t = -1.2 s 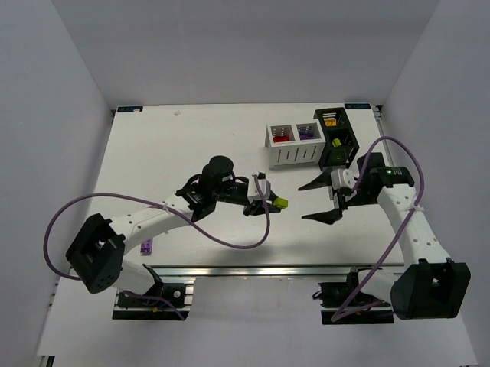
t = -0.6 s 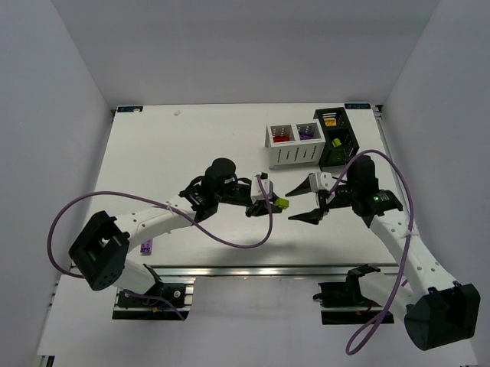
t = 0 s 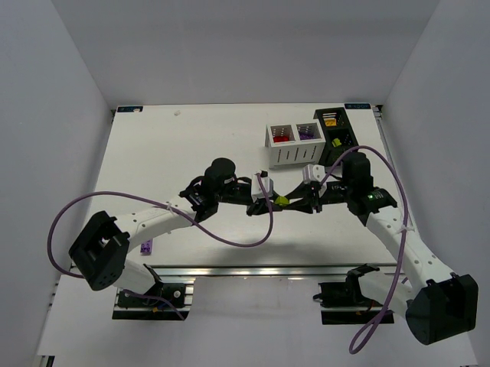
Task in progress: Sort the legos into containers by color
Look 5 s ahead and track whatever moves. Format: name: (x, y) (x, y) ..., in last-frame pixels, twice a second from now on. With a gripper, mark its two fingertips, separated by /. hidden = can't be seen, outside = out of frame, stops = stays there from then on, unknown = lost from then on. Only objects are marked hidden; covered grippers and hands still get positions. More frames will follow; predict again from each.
lime green lego brick: (282, 201) (283, 197) (323, 149) (337, 143) (338, 140) hidden (338, 141) stops
purple lego brick: (146, 244) (146, 244) (146, 244) (146, 244) (146, 244) (146, 244) (146, 244) (146, 244) (146, 244) (153, 242) (158, 242)
robot's left gripper: (283, 201)/(283, 209) (283, 187)/(285, 214) (233, 174)/(234, 175) (166, 196)/(192, 190) (161, 208)/(186, 199) (155, 218)/(179, 205) (140, 232)/(163, 218) (139, 235)/(160, 222) (138, 242)/(158, 228) (145, 243)/(163, 231) (153, 243)/(168, 234)
robot's right gripper: (282, 205)/(282, 199) (284, 201)/(284, 195) (319, 157)/(324, 154) (340, 134)/(347, 133) (339, 133)/(349, 131) (328, 135)/(337, 132) (308, 163)/(312, 156) (308, 166)/(311, 158) stops

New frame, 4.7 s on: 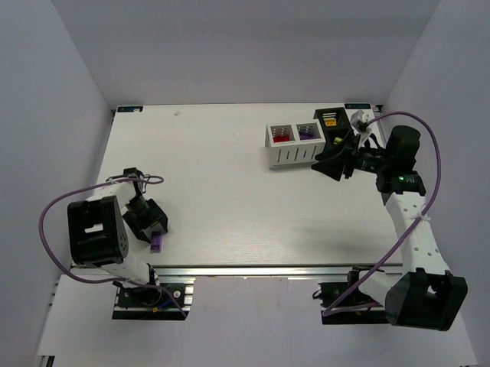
purple lego brick: (156, 242) (160, 240) (173, 219) (210, 180) (258, 162) (273, 162) (278, 164) (285, 164) (302, 145) (311, 130) (307, 134)
robot's left gripper: (150, 242)/(165, 231) (156, 242)/(166, 235) (163, 221)/(171, 215) (205, 175)/(211, 171) (256, 151)/(263, 148) (268, 157)/(276, 153) (276, 163)/(284, 159) (276, 164)/(288, 158) (244, 150)/(267, 142) (187, 178)/(213, 177) (180, 181)/(207, 182)
robot's right gripper: (311, 165)/(315, 156) (312, 165)/(315, 156) (312, 168)/(316, 156) (296, 173)/(297, 168) (269, 182)/(278, 174) (271, 175)/(284, 168) (274, 174)/(280, 171) (279, 173)/(283, 171) (299, 148)/(304, 145) (312, 130)/(317, 126) (317, 139)/(321, 135)

